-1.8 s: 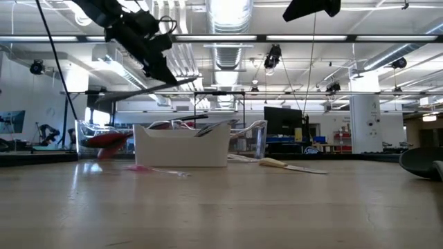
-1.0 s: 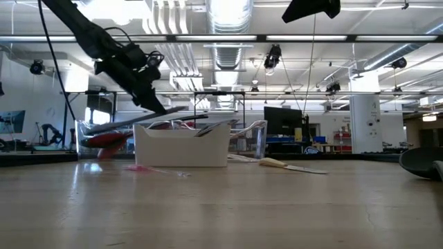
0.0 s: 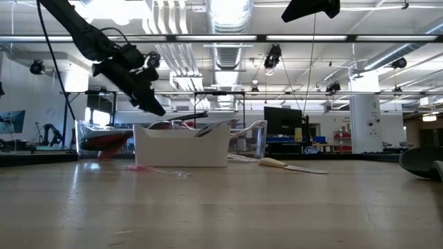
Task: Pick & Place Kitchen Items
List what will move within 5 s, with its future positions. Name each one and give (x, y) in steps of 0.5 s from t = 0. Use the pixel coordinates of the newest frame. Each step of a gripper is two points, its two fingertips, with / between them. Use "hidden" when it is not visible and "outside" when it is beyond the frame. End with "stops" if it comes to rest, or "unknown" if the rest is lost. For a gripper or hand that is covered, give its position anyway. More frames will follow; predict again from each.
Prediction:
pink spatula with clear handle: (157, 171) (157, 171) (157, 171) (157, 171) (157, 171) (157, 171) (157, 171) (157, 171) (159, 170) (164, 170) (171, 168)
robot's left gripper: (162, 114)/(164, 113) (170, 78)/(171, 75) (189, 44)/(182, 38) (179, 52)/(167, 42) (148, 98)/(130, 89) (154, 100)/(137, 94) (150, 131)/(141, 125) (147, 161)/(139, 164) (138, 167)/(127, 171) (152, 148)/(142, 154) (137, 171)/(122, 177)
robot's right gripper: (283, 20)/(283, 21) (285, 22)/(286, 23) (305, 42)/(306, 42) (301, 76)/(302, 76) (295, 69)/(296, 69) stops

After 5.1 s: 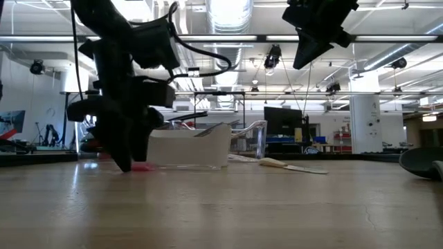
pink spatula with clear handle: (173, 167) (170, 168) (168, 163) (177, 141) (204, 90) (221, 87) (220, 117) (214, 140) (215, 146) stops
robot's left gripper: (133, 174)/(118, 178) (131, 170)/(115, 172) (134, 168)/(131, 169) (144, 149)/(143, 150) (175, 98)/(174, 98) (205, 95)/(205, 95) (208, 129)/(208, 129) (203, 143)/(203, 143) (198, 127)/(199, 128) (197, 64)/(199, 62) (174, 46)/(176, 43)
robot's right gripper: (295, 68)/(296, 69) (295, 68)/(296, 69) (295, 68)/(296, 69) (295, 68)/(296, 69) (303, 72)/(304, 72) (304, 72)/(305, 73) (306, 73)/(307, 73) (307, 73)/(307, 73) (306, 73)/(307, 73) (288, 98)/(289, 98) (276, 135)/(285, 135)

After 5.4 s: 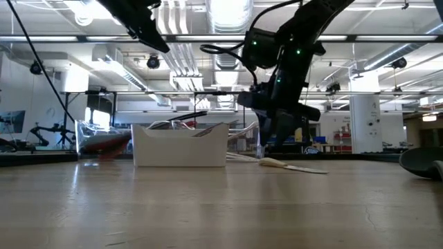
knife with cream handle: (291, 167) (297, 165) (303, 163) (311, 148) (318, 93) (316, 69) (301, 62) (294, 57) (289, 60) (264, 70) (240, 81)
robot's left gripper: (166, 52)/(168, 51) (166, 51)/(168, 51) (166, 51)/(168, 50) (165, 52)/(168, 51) (175, 55)/(175, 51) (211, 55)/(206, 50) (238, 66)/(234, 62) (248, 75)/(245, 71) (249, 73)/(248, 72) (249, 71)/(248, 70) (224, 85)/(224, 85)
robot's right gripper: (262, 145)/(275, 146) (268, 148)/(281, 150) (274, 176)/(283, 175) (297, 154)/(298, 153) (302, 99)/(303, 100) (303, 74)/(303, 74) (288, 66)/(288, 67) (279, 60)/(279, 61) (279, 61)/(279, 61) (278, 60)/(279, 62) (286, 32)/(289, 40)

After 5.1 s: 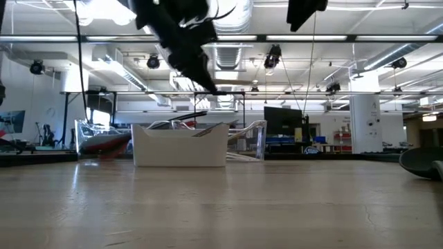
knife with cream handle: (235, 83) (196, 82) (204, 109) (198, 129) (192, 134) (191, 139) stops
black serving spoon: (426, 164) (426, 164) (426, 164) (426, 164) (426, 164) (426, 164) (426, 164) (426, 164) (426, 164) (426, 164) (381, 162)
robot's left gripper: (215, 89)/(214, 89) (179, 97)/(176, 97) (167, 123)/(164, 122) (165, 139)/(163, 138) (162, 140)/(156, 138) (172, 111)/(168, 107) (194, 74)/(188, 69) (201, 79)/(199, 69) stops
robot's right gripper: (289, 26)/(292, 33) (292, 17)/(296, 22) (287, 21)/(291, 26) (287, 21)/(291, 26) (288, 22)/(292, 26) (288, 21)/(292, 26) (344, 28)/(338, 35) (425, 77)/(407, 79) (436, 101)/(413, 105) outside/(428, 166) outside

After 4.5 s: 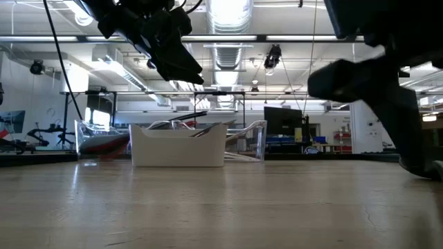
black serving spoon: (426, 164) (381, 162) (325, 55) (269, 29) (240, 27) (235, 30) (231, 31) (217, 37) (195, 49) (176, 66) (161, 89)
robot's left gripper: (201, 82)/(199, 71) (201, 83)/(199, 72) (200, 84)/(198, 73) (221, 47)/(220, 37) (230, 15)/(225, 3) (247, 10)/outside (251, 17)/(249, 14) (243, 22)/(241, 19) (193, 66)/(193, 65) (171, 78)/(171, 78) (155, 102)/(155, 102)
robot's right gripper: outside/(428, 166) outside (307, 0)/(302, 5) outside outside outside outside outside (267, 4)/(271, 21) (274, 24)/(277, 37) (274, 25)/(276, 37)

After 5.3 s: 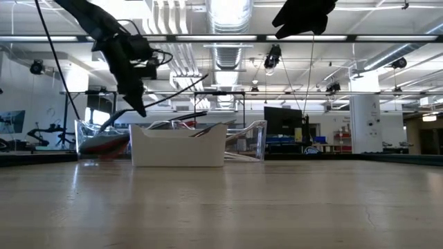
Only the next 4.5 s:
black serving spoon: (150, 106) (140, 124) (136, 127) stops
robot's left gripper: (144, 114)/(144, 114) (130, 131)/(130, 132) (128, 127)/(128, 130) (155, 76)/(160, 72) (168, 28)/(164, 19) (119, 20)/(114, 16) (115, 56)/(112, 55) (115, 76)/(115, 76) stops
robot's right gripper: (274, 26)/(276, 37) (273, 26)/(276, 37) (273, 26)/(276, 37) (272, 24)/(274, 35) (276, 28)/(277, 34) (313, 20)/(313, 21) (334, 42)/(334, 42) (342, 55)/(342, 55) stops

